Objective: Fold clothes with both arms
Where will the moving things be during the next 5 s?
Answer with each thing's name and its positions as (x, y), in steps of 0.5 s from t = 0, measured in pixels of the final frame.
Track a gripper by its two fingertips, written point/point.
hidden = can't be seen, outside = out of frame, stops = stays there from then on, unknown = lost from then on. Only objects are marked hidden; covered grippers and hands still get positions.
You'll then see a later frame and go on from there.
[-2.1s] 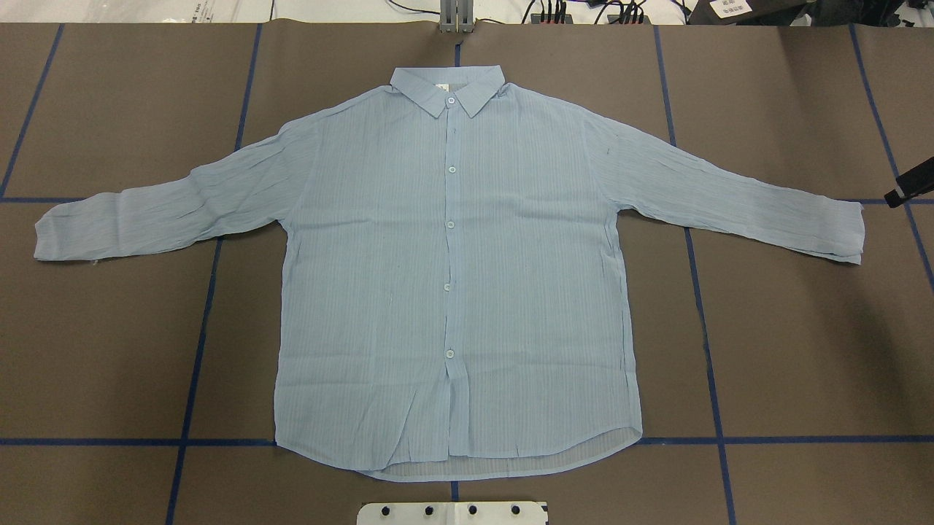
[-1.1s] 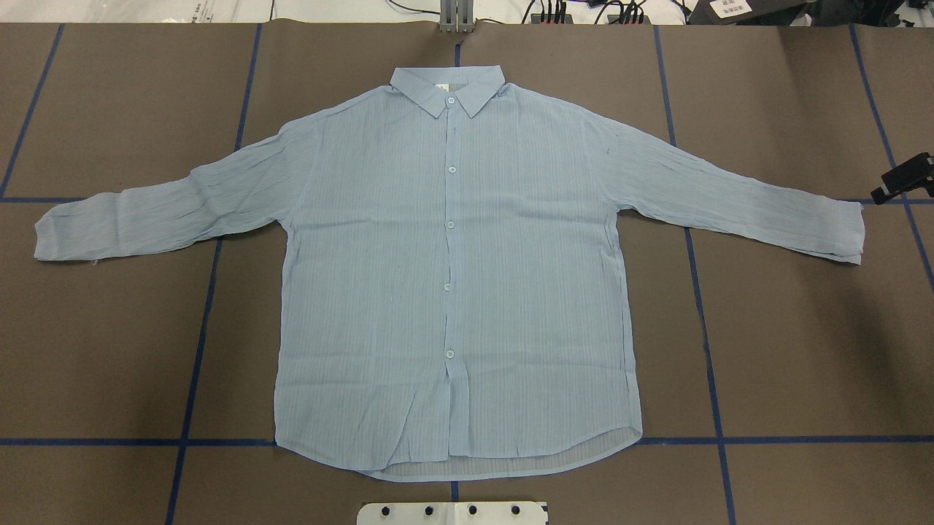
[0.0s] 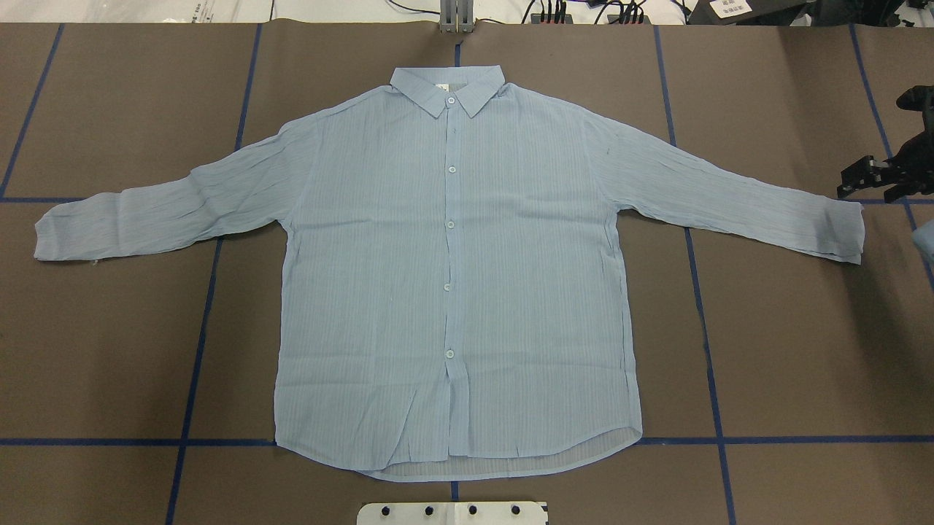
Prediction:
light blue button-up shirt: (454, 268) (454, 268) (454, 268) (454, 268) (453, 268) (440, 270) (428, 271) stops
robot's right gripper: (842, 194)/(885, 198) (842, 200)/(886, 204) (839, 208)/(880, 212) (845, 212)/(862, 214) (827, 198)/(827, 198) (714, 192)/(714, 192) (569, 168)/(569, 169) (435, 151)/(435, 152) (389, 147)/(390, 147) (372, 150)/(377, 156) (347, 144)/(378, 184)

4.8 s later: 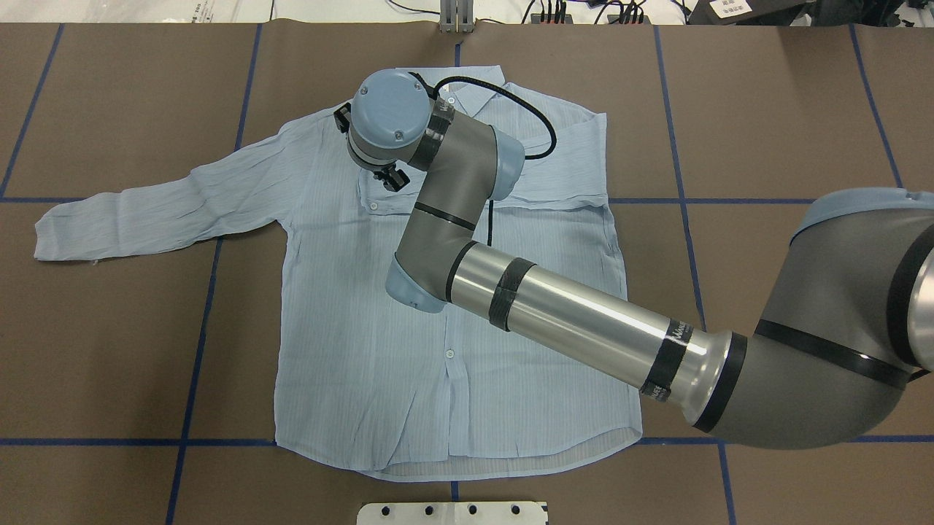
light blue button-up shirt: (422, 273) (422, 273) (422, 273) (422, 273) (422, 273) (422, 273) (422, 273) (428, 273) (444, 275) (453, 277) (455, 278)
robot's left gripper: outside outside outside/(29, 206) (26, 204)/(64, 211) (30, 215)/(66, 221) (41, 224)/(62, 227) (61, 219)/(62, 219) (104, 192)/(104, 192) (257, 179)/(257, 179) (429, 168)/(430, 168) (486, 181)/(498, 174)
robot's right gripper: (357, 148)/(378, 173) (355, 145)/(389, 189) (369, 152)/(404, 197) (384, 161)/(420, 204) (384, 161)/(420, 203) (382, 161)/(418, 203) (383, 159)/(419, 202) (474, 151)/(512, 190) (592, 131)/(637, 163) (643, 149)/(689, 178) (663, 163)/(710, 193)

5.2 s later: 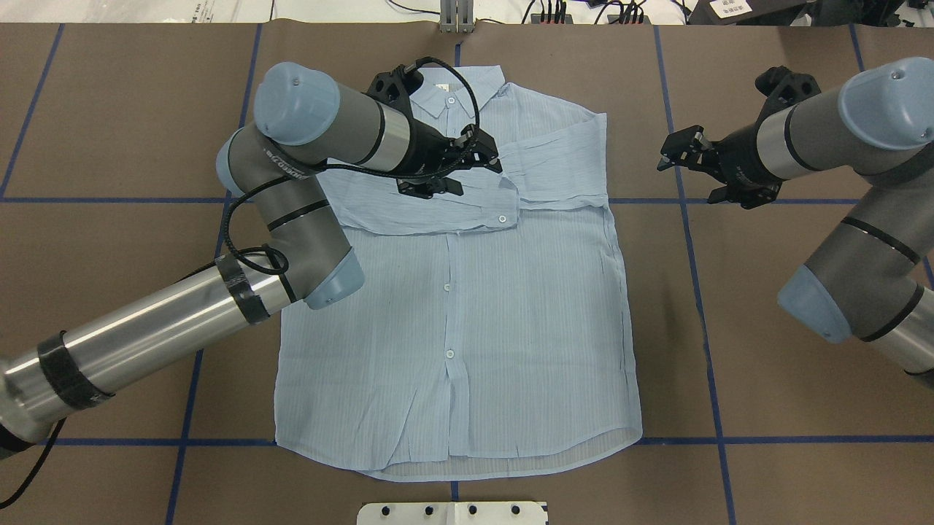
robot's left gripper: (468, 187)/(497, 170) (384, 210)/(416, 190) (336, 231)/(367, 216) (316, 242)/(346, 229) (316, 243)/(347, 230) (315, 244)/(347, 231) (311, 245)/(343, 232) (280, 277)/(310, 265) (243, 334)/(277, 325) (256, 408)/(293, 393) (275, 419)/(310, 405)
robot's right gripper: (660, 167)/(707, 197) (620, 210)/(663, 247) (571, 355)/(621, 389) (591, 401)/(636, 433) (614, 405)/(654, 432) (619, 412)/(651, 433) (633, 424)/(633, 425) (625, 425)/(625, 425) stops

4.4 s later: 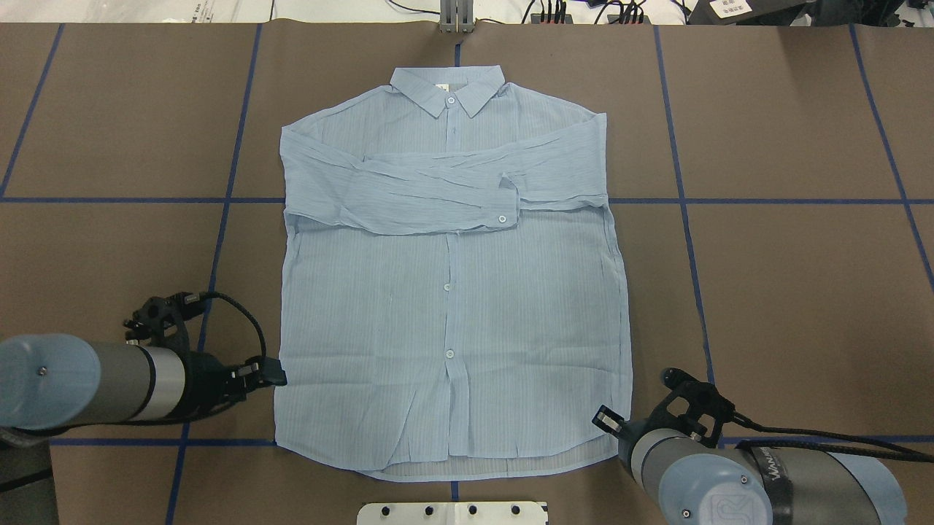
light blue button-up shirt: (455, 279) (454, 279) (453, 279) (452, 279) (452, 279) (452, 279) (453, 262) (453, 223) (449, 201) (444, 179) (443, 166)
robot's left gripper: (247, 390)/(285, 377) (272, 419)/(309, 404) (277, 422)/(306, 410) (272, 435)/(302, 422) (273, 442)/(295, 432) (288, 442)/(288, 442) (300, 397)/(300, 397) (291, 218)/(291, 218) (267, 105)/(267, 105) (278, 92)/(279, 92) (288, 110)/(288, 110)
robot's right gripper: (622, 427)/(622, 427) (619, 428)/(619, 428) (618, 429)/(619, 429) (616, 429)/(616, 429) (614, 427)/(615, 427) (613, 426)/(614, 426) (606, 395)/(607, 395) (596, 289)/(596, 289) (593, 186)/(593, 186) (575, 132)/(575, 132) (588, 111)/(588, 111)

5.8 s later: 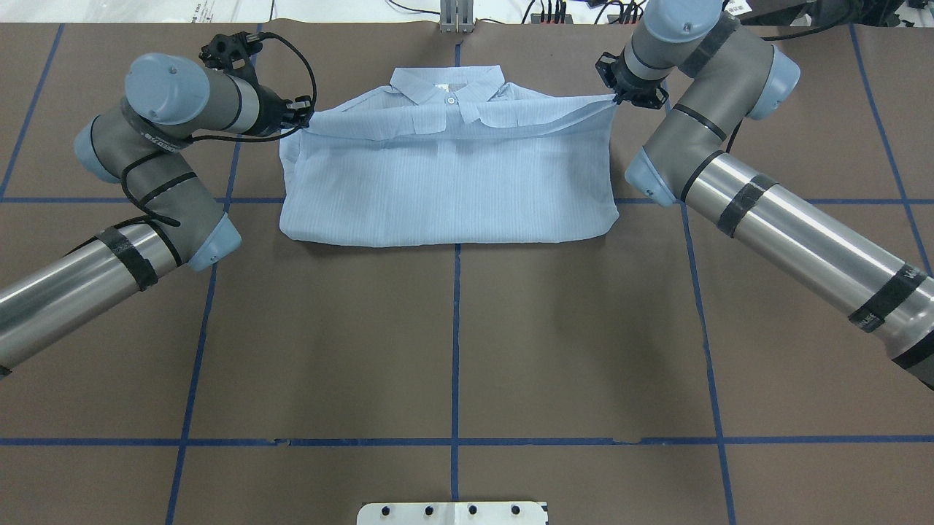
light blue button-up shirt: (448, 165) (448, 165) (448, 164) (448, 163) (448, 163) (448, 163) (448, 163) (447, 163) (446, 170) (445, 177) (484, 233)
robot's left gripper: (306, 122)/(306, 121) (302, 124)/(303, 124) (297, 124)/(297, 124) (281, 123)/(304, 119) (271, 126)/(294, 121) (270, 126)/(293, 121) (269, 126)/(292, 121) (268, 128)/(291, 124) (269, 128)/(292, 124) (270, 127)/(294, 122) (278, 125)/(302, 119)
robot's right gripper: (618, 99)/(618, 99) (606, 101)/(606, 101) (600, 104)/(600, 104) (590, 104)/(599, 110) (575, 125)/(612, 151) (579, 179)/(619, 209) (586, 190)/(622, 217) (595, 197)/(615, 212) (602, 204)/(602, 204) (607, 235)/(607, 235) (625, 332)/(625, 332)

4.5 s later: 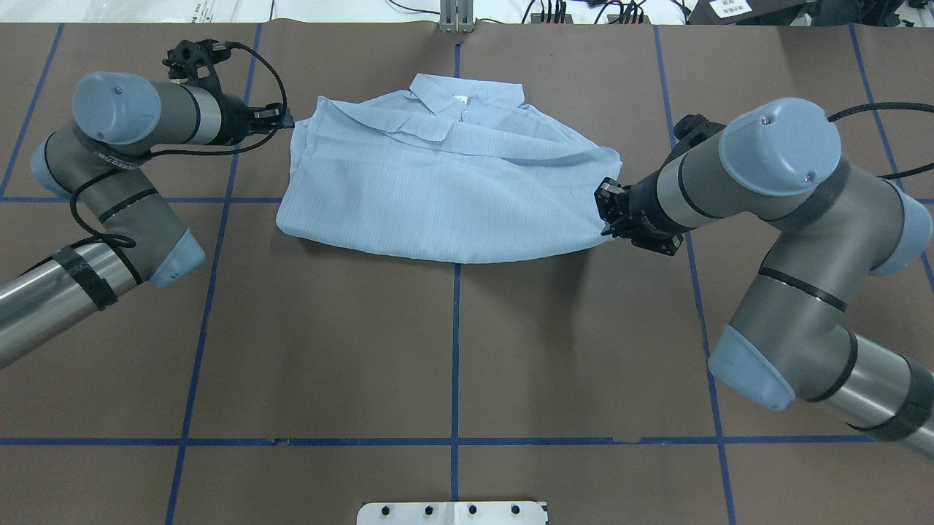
light blue button-up shirt: (445, 176) (483, 233) (519, 290) (544, 338) (555, 360) (558, 362) (553, 361) (537, 355) (522, 349) (496, 327) (469, 302)
robot's left gripper: (270, 127)/(294, 122) (278, 125)/(302, 119) (283, 158)/(306, 149) (301, 246)/(328, 234) (326, 299)/(353, 287) (339, 326)/(367, 315) (359, 337)/(383, 328) (366, 329)/(366, 328) (342, 302)/(342, 302) (335, 207)/(336, 207) (354, 155)/(354, 155)
robot's right gripper: (607, 235)/(607, 235) (625, 331)/(625, 331) (649, 443)/(650, 443) (676, 522)/(677, 522) outside outside (653, 513)/outside (654, 508)/outside (655, 499)/outside (653, 475)/(719, 511) (626, 429)/(687, 465)

